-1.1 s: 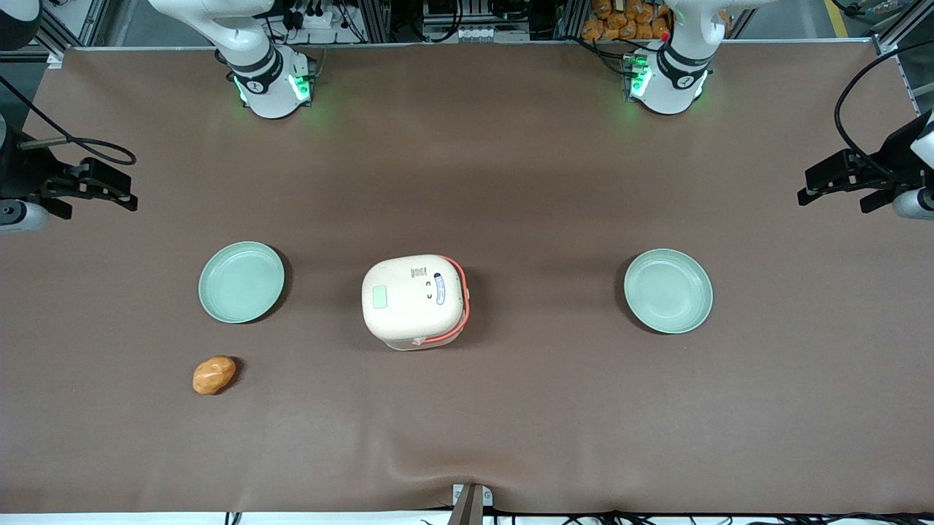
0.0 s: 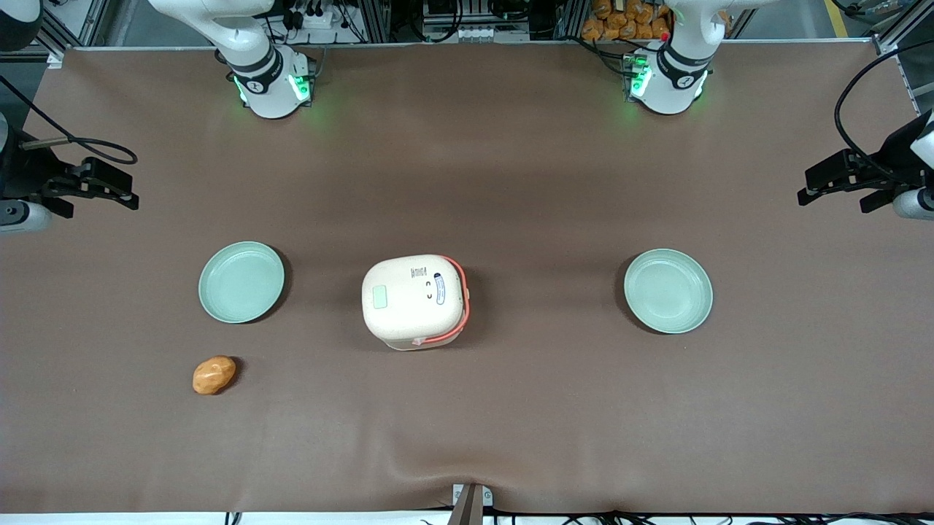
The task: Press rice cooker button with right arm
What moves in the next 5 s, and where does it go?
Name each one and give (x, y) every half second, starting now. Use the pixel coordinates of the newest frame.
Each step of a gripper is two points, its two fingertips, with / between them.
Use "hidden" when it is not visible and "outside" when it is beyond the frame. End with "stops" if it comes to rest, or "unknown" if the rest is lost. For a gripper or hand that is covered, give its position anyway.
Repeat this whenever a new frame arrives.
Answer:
gripper: (76, 213)/(136, 205) (92, 214)/(152, 204) (223, 226)/(257, 218) (317, 270)/(329, 266) (358, 286)/(367, 283) (370, 292)/(378, 288) (373, 293)/(382, 290) (374, 294)/(380, 292) (385, 293)/(385, 292) stops

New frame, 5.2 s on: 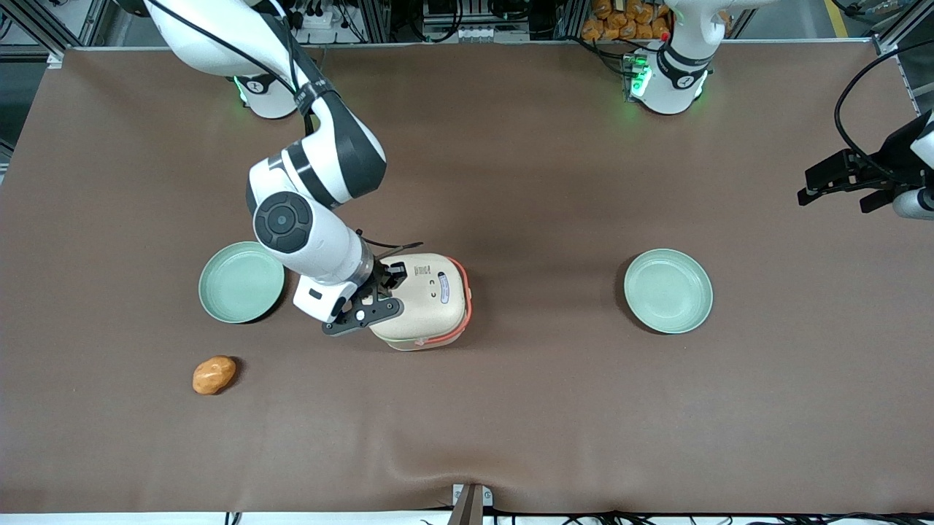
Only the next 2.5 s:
gripper: (386, 293)/(389, 292) (366, 287)/(391, 278) (285, 266)/(337, 252) (166, 237)/(221, 232) (68, 219)/(128, 214) (56, 214)/(117, 211)

